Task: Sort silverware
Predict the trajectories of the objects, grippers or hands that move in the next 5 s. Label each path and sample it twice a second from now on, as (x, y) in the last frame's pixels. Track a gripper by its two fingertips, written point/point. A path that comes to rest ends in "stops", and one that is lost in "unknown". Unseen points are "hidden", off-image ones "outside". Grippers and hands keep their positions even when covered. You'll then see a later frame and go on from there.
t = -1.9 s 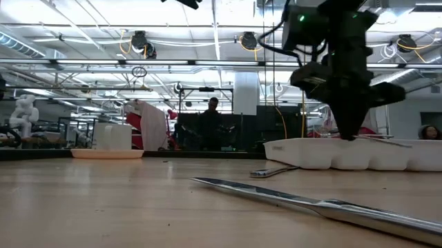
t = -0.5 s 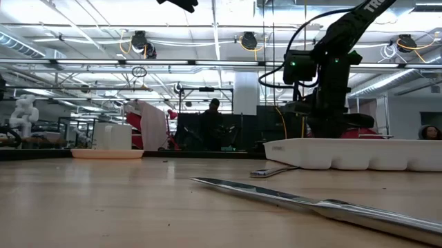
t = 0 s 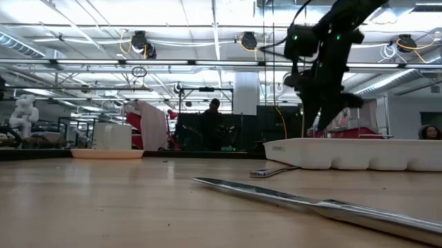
silver table knife: (326, 208) (326, 208) (326, 208) (326, 208) (327, 208) (328, 208) (343, 204) (378, 194) (374, 185) stops
robot's left gripper: outside outside outside outside outside outside outside outside (149, 1)/outside (149, 2)/outside (148, 6)/outside
robot's right gripper: (305, 131)/(316, 134) (294, 73)/(301, 86) (287, 87)/(283, 107) (287, 131)/(298, 152) (323, 165)/(344, 183) outside outside outside (393, 124)/(393, 124) (402, 136)/(413, 134) (397, 175)/(408, 169)

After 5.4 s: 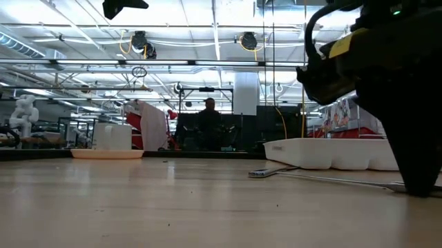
silver table knife: (374, 185) (371, 183) (359, 116) (326, 96) (297, 108) (293, 129) hidden hidden hidden hidden hidden
robot's left gripper: (148, 6)/outside (148, 6)/outside (148, 6)/outside (148, 7)/outside (148, 7)/outside (146, 10)/outside (144, 12)/outside (138, 19)/(138, 8) (91, 25)/(89, 9) (49, 82)/(63, 73) outside
robot's right gripper: outside outside (397, 124)/(397, 124) (324, 94)/(324, 94) (288, 105)/(288, 105) (290, 136)/(290, 136) (297, 150)/(297, 150) (299, 150)/(310, 151) (281, 100)/(290, 104) (289, 60)/(296, 66) (298, 64)/(301, 68)

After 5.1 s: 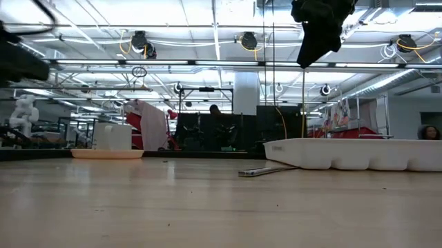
silver table knife: hidden hidden hidden hidden hidden hidden (64, 170) (144, 163) stops
robot's left gripper: outside outside outside outside outside outside (35, 168)/(35, 168) (186, 109)/(186, 109) (121, 29)/(121, 29) (97, 24)/(97, 24) (89, 23)/(89, 23)
robot's right gripper: (298, 64)/(301, 68) (298, 64)/(302, 68) (295, 63)/(300, 68) (295, 63)/(301, 68) (295, 63)/(301, 68) (295, 63)/(301, 68) (296, 63)/(300, 68) (285, 66)/(288, 70) (208, 101)/(214, 105) (155, 132)/(165, 134) (141, 135)/(157, 139)

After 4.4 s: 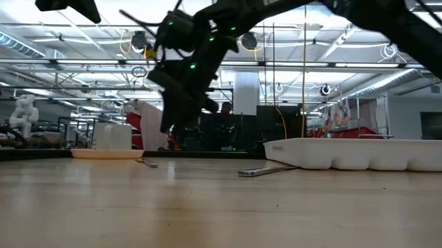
silver table knife: (147, 163) (147, 163) (147, 163) (152, 162) (164, 162) (187, 162) (200, 163) (201, 163) (202, 163) (209, 145) (233, 97)
robot's left gripper: (100, 23)/(100, 23) (90, 23)/(90, 23) (84, 21)/(84, 21) (82, 22)/(82, 22) (82, 22)/(82, 22) (85, 22)/(85, 22) stops
robot's right gripper: (164, 129)/(174, 132) (146, 137)/(159, 140) (140, 136)/(157, 139) (160, 171)/(175, 171) (198, 176)/(198, 176) (226, 128)/(226, 128) (208, 125)/(212, 126) (210, 167)/(217, 164) (220, 179)/(220, 179) (219, 147)/(219, 147) (240, 100)/(240, 100)

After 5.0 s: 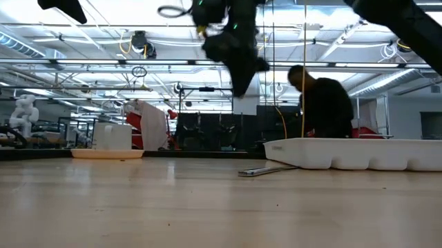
silver table knife: (233, 97) (274, 85) hidden hidden hidden hidden hidden hidden hidden hidden hidden
silver table knife: (269, 171) (269, 171) (269, 171) (269, 171) (269, 171) (269, 171) (269, 171) (269, 171) (268, 171) (218, 143) (227, 118)
robot's left gripper: (86, 23)/(86, 23) (86, 23)/(86, 23) (90, 20)/(90, 20) (90, 21)/(90, 21) (91, 20)/(91, 20) (94, 20)/(94, 20) (98, 23)/(98, 23) (100, 27)/(101, 26) (99, 27)/(100, 27) (96, 30)/(96, 29) (95, 30)/(96, 29)
robot's right gripper: (240, 100)/(240, 100) (277, 84)/(277, 84) (288, 124)/(288, 124) (310, 145)/(311, 145) (295, 137)/(310, 140) (272, 87)/(264, 90) (288, 131)/(272, 133) (277, 166)/(261, 165) (282, 196)/(280, 196) (213, 151)/(213, 151) (209, 109)/(209, 109)

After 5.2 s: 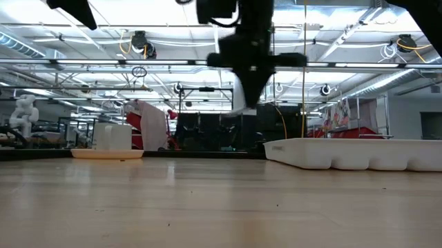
silver table knife: (247, 108) (294, 99) (325, 128) (306, 133) hidden hidden hidden hidden hidden hidden hidden
robot's left gripper: (95, 30)/(96, 29) (96, 30)/(96, 29) (99, 28)/(99, 28) (105, 27)/(105, 26) (106, 26)/(106, 26) (107, 25)/(108, 25) outside outside outside outside (108, 32)/(107, 30)
robot's right gripper: (248, 107)/(248, 107) (298, 94)/(298, 94) (322, 120)/(322, 120) (308, 134)/(308, 134) (305, 150)/(304, 150) (316, 138)/(302, 136) (303, 22)/(301, 26) outside outside outside outside

